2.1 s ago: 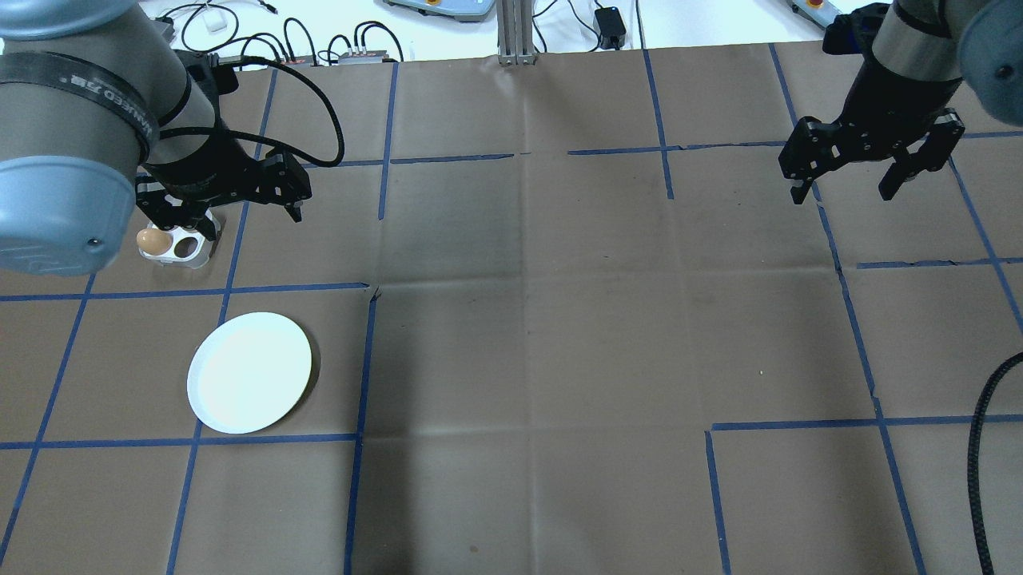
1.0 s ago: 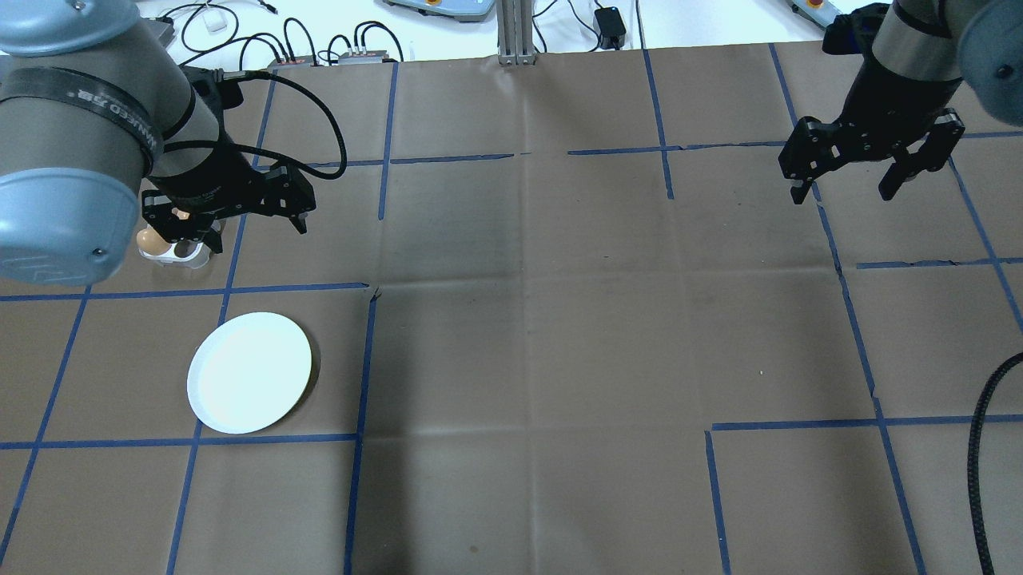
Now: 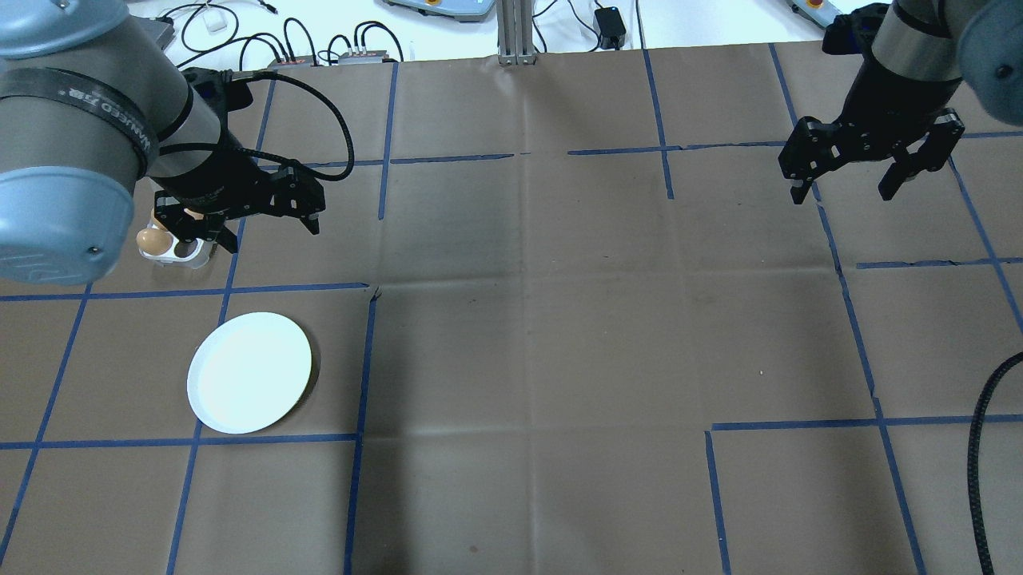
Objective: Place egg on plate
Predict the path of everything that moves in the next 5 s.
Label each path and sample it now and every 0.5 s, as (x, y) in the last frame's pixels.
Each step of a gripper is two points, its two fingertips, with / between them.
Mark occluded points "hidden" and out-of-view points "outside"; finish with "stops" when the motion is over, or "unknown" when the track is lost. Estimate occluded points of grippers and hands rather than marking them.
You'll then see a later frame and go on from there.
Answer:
robot's left gripper: (239, 246)/(313, 229) (237, 250)/(312, 235) (148, 263)/(221, 236) (71, 288)/(144, 261) (76, 254)/(137, 246) (103, 248)/(152, 248) (105, 247)/(151, 248) (110, 246)/(155, 247) (116, 244)/(158, 245) stops

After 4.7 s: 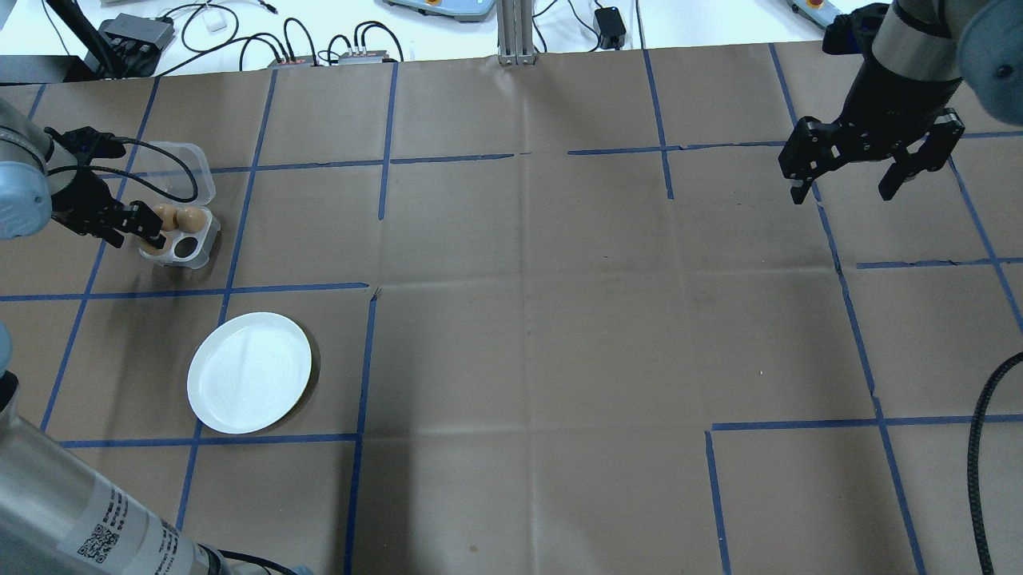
brown egg: (155, 241) (155, 241) (155, 241) (152, 239) (148, 236) (145, 236) (164, 265) (221, 322) (268, 351) (281, 346) (278, 339)
robot's left gripper: (120, 242)/(160, 243) (127, 238)/(166, 239) (139, 241)/(167, 242) (147, 238)/(155, 238) (148, 234)/(148, 234) (140, 228)/(140, 228) (160, 258)/(160, 258) (195, 338)/(248, 323) (203, 345)/(260, 330) (161, 274)/(217, 271) (122, 208)/(163, 230)

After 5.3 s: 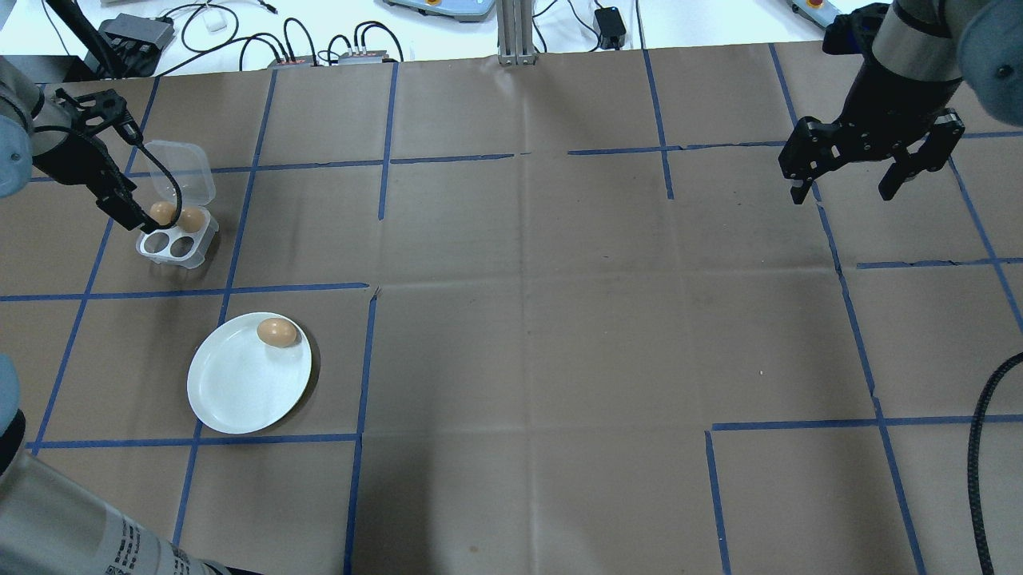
brown egg: (163, 216) (163, 216) (163, 216) (163, 216) (163, 216) (163, 216) (163, 216) (163, 216) (161, 217) (153, 223) (145, 226)
robot's left gripper: (131, 191)/(152, 228) (148, 181)/(144, 226) (156, 177)/(147, 222) (163, 185)/(154, 228) (167, 193)/(158, 233) (170, 203)/(162, 235) (167, 199)/(158, 233) (167, 200)/(159, 234) (167, 214)/(163, 229) (152, 222)/(149, 230) (139, 217)/(137, 223)

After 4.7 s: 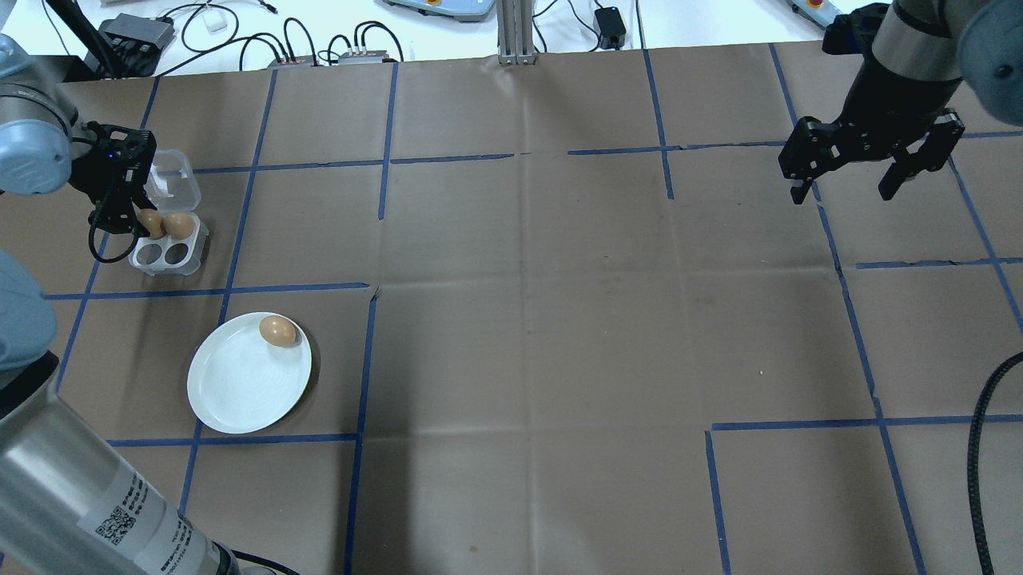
brown egg: (278, 331) (278, 331) (278, 331) (278, 331) (278, 333) (280, 338) (286, 348) (292, 353) stops
brown egg: (150, 224) (141, 228) (141, 242) (171, 287) (230, 352) (273, 389) (281, 392) stops
robot's left gripper: (148, 220)/(145, 228) (131, 217)/(130, 223) (131, 239)/(129, 243) (168, 290)/(166, 294) (247, 312)/(236, 347) (266, 314)/(256, 348) (240, 275)/(238, 307) (213, 248)/(240, 255) (162, 241)/(211, 229) (132, 217)/(186, 205) (143, 211)/(191, 204)

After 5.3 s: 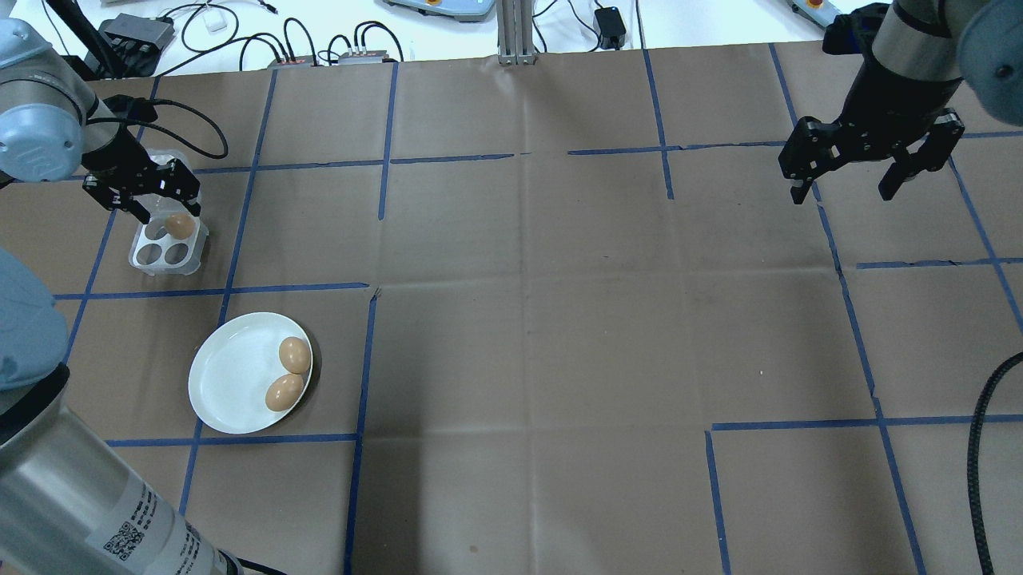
brown egg: (179, 225) (179, 225) (179, 225) (178, 226) (175, 228) (170, 230) (172, 248) (228, 315) (241, 336) stops
robot's left gripper: (151, 219)/(195, 213) (155, 227)/(196, 221) (156, 228)/(192, 223) (164, 228)/(185, 225) (174, 228)/(176, 228) (162, 224)/(162, 224) (171, 248)/(171, 248) (227, 321)/(229, 320) (243, 339)/(245, 338) (201, 347)/(258, 325) (171, 336)/(233, 318)

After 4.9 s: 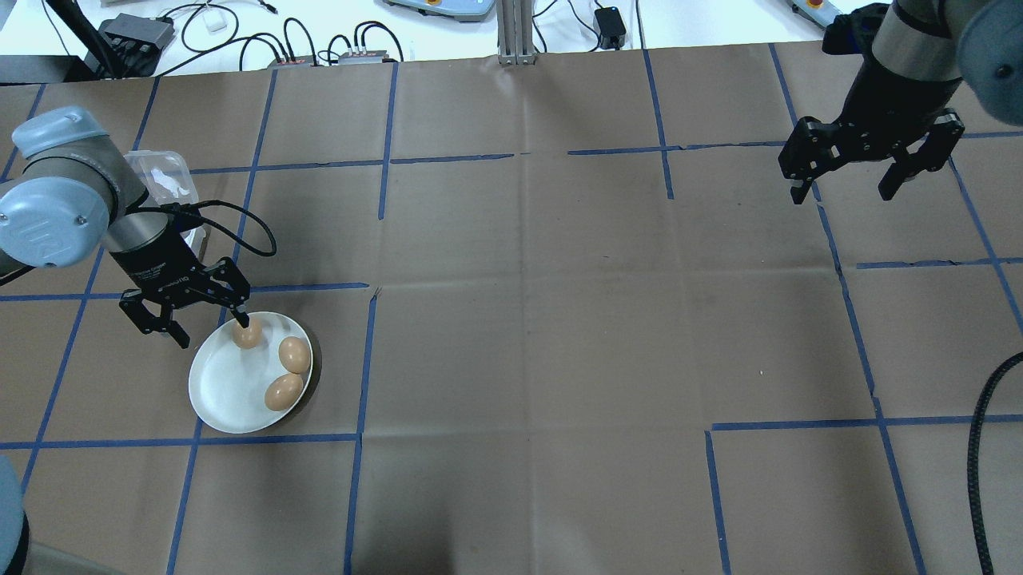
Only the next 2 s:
brown egg: (246, 332) (234, 337) (221, 342) stops
robot's left gripper: (182, 341)/(243, 322) (150, 272)/(215, 258) (186, 162)/(255, 157) (257, 158)/(330, 150) (233, 173)/(312, 166)

